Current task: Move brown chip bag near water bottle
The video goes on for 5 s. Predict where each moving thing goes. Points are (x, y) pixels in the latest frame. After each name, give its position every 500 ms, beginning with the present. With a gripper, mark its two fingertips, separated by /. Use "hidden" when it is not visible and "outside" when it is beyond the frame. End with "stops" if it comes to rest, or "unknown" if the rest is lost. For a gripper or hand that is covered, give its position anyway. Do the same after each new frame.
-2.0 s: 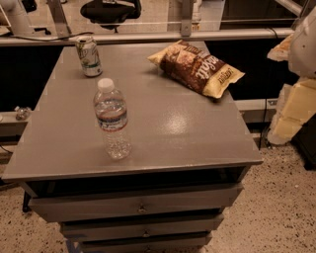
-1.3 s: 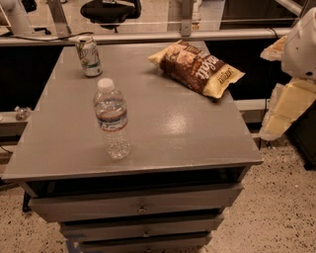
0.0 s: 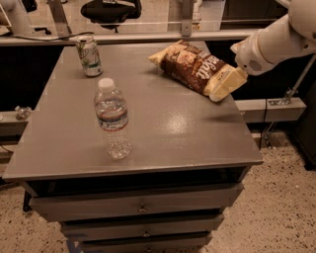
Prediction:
brown chip bag: (196, 69) (196, 69) (195, 68) (193, 67) (190, 65) stops
robot gripper: (213, 98)/(231, 48) (202, 90)/(225, 53) (195, 84)/(219, 57) (193, 81)/(213, 61) (194, 78)/(208, 62) stops

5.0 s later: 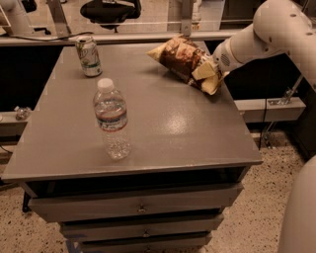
brown chip bag: (189, 65) (189, 65) (189, 66) (189, 67) (189, 67) (189, 67) (188, 67) (186, 66) (182, 66) (177, 71) (171, 84)
robot gripper: (194, 77)/(206, 61) (191, 79)/(209, 58) (189, 81)/(212, 55) (188, 81)/(214, 52) (188, 80)/(215, 48) (188, 82)/(213, 53) (191, 78)/(206, 60) (194, 73)/(199, 66) (193, 74)/(198, 67) (190, 76)/(195, 70) (185, 82)/(189, 75)

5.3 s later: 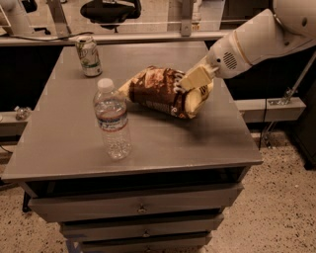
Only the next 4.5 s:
brown chip bag: (166, 92) (158, 102) (147, 109) (142, 112) (140, 114) (140, 116) (142, 119) (144, 120) stops
robot gripper: (181, 85)/(186, 78) (172, 96)/(176, 88) (163, 104)/(168, 95) (159, 106)/(163, 97) (156, 108)/(161, 99) (154, 111)/(162, 99) (158, 117)/(173, 93) (167, 122)/(188, 86) (198, 115)/(219, 71) (228, 107)/(246, 58)

